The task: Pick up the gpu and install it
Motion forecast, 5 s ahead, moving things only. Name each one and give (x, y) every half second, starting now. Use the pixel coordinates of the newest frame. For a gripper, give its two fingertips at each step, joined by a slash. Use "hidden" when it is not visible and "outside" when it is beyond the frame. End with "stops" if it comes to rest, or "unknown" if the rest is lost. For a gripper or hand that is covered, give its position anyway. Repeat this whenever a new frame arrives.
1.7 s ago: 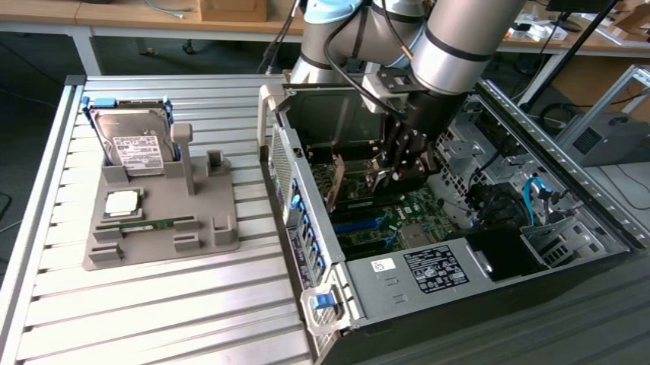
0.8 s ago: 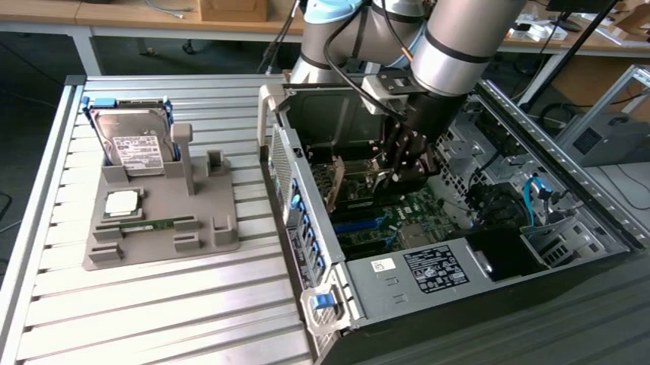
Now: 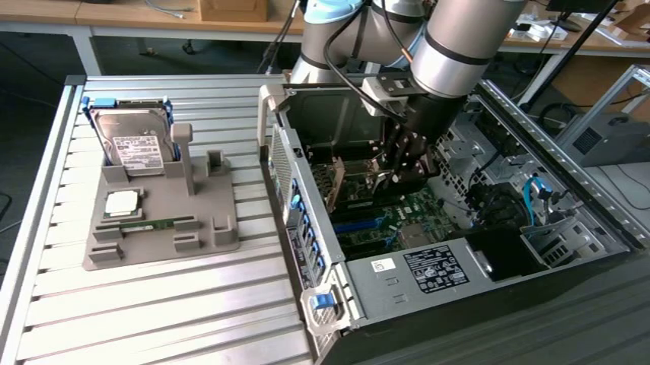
graphics card: (381, 184) (381, 185) (382, 187) (382, 189) (382, 190) (381, 192) (381, 195) (380, 197) (379, 199) (377, 201) (372, 204)
gripper: (384, 176)/(388, 185) (384, 178)/(388, 187) (384, 181)/(388, 190) (384, 182)/(389, 191) (385, 183)/(389, 192) (384, 185)/(388, 194) (382, 187)/(387, 196) (381, 190)/(386, 199) (381, 193)/(385, 202) (380, 194)/(385, 203) (376, 195)/(380, 204)

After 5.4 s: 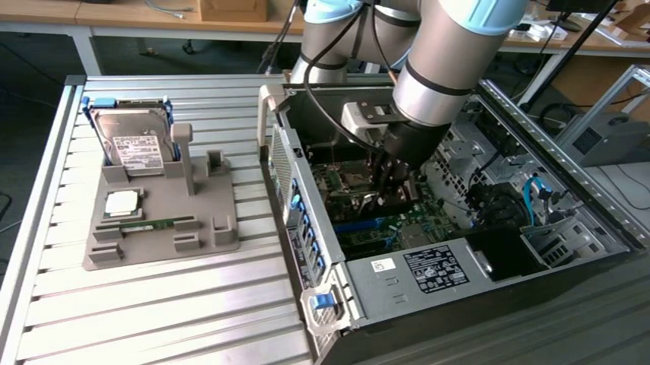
graphics card: (367, 206) (362, 209) (360, 211) (360, 212) (359, 212) (357, 213) stops
gripper: (371, 197)/(375, 206) (368, 200)/(372, 209) (365, 203)/(369, 212) (365, 203)/(368, 213) (364, 204)/(367, 213) (361, 204)/(365, 214) stops

